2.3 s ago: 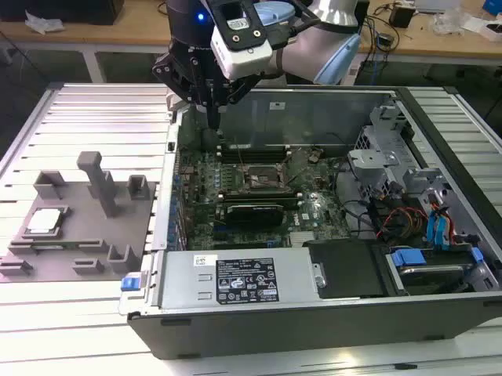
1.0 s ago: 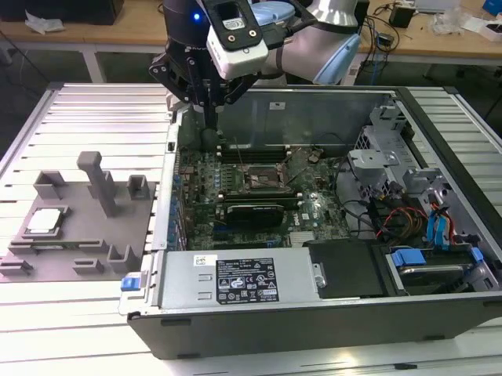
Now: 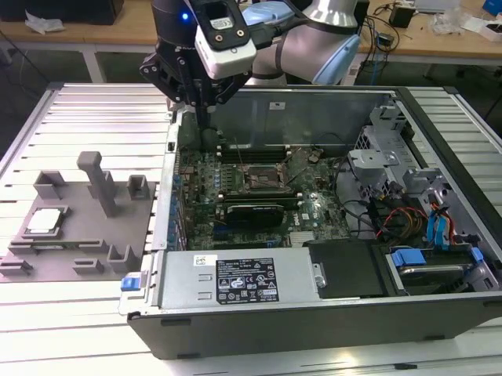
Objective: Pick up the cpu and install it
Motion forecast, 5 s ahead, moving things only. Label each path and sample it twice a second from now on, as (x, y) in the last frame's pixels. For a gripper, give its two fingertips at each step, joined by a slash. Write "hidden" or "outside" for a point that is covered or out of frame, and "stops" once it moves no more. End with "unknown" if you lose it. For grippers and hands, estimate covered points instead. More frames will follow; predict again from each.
gripper: (204, 127)/(204, 127) (201, 127)/(201, 127) (198, 127)/(198, 127) (193, 127)/(193, 127) (190, 127)/(189, 127) (184, 127)/(184, 127) (180, 127)/(179, 127) (175, 127)/(174, 127) (169, 127)/(169, 127) (162, 127)/(161, 127) (155, 127)/(155, 127)

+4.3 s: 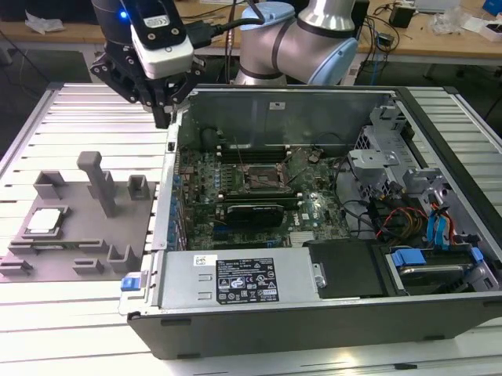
gripper: (164, 127)/(164, 127) (157, 127)/(157, 127) (152, 127)/(152, 127) (145, 127)/(145, 127) (137, 127)/(137, 127) (131, 127)/(131, 127) (125, 128)/(124, 128) (118, 128)/(117, 128) (110, 128)/(110, 128) (102, 129)/(102, 129) (96, 129)/(96, 129)

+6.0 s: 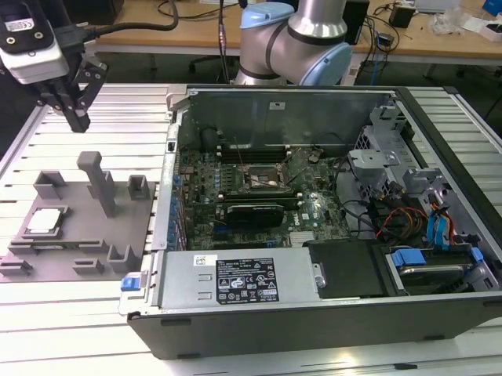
gripper: (83, 130)/(82, 130) (78, 132)/(77, 132) (74, 134)/(73, 134) (70, 135)/(69, 135) (66, 136)/(65, 136) (60, 138)/(60, 138) (57, 140)/(56, 140) (51, 143)/(51, 143) (45, 148)/(44, 148) (42, 151)/(41, 151) (39, 155)/(38, 155)

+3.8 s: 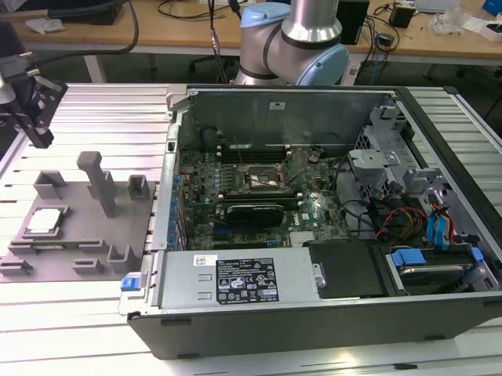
gripper: (47, 145)/(46, 145) (43, 150)/(43, 150) (40, 154)/(40, 154) (37, 157)/(36, 157) (33, 162)/(32, 162) (30, 165)/(30, 165) (29, 168)/(29, 168) (29, 169)/(29, 169) (29, 170)/(29, 170) stops

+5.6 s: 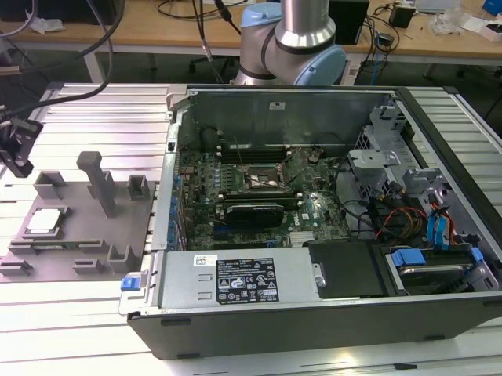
gripper: (27, 175)/(26, 175) (26, 176)/(26, 176) (26, 178)/(26, 178) (26, 179)/(25, 179) (26, 181)/(25, 181) (28, 188)/(28, 188) (29, 195)/(29, 195) (30, 201)/(30, 201) (31, 207)/(31, 207) (34, 213)/(33, 213) (37, 217)/(37, 217)

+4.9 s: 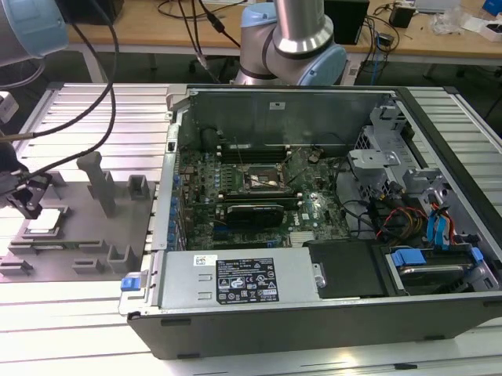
gripper: (36, 216)/(36, 216) (39, 218)/(39, 218) (40, 219)/(39, 219) (41, 218)/(40, 218) (42, 219)/(42, 219) (42, 219)/(42, 219) (45, 219)/(40, 219) (53, 219)/(30, 218) (56, 218)/(26, 218) (58, 221)/(29, 220) (59, 222)/(30, 221)

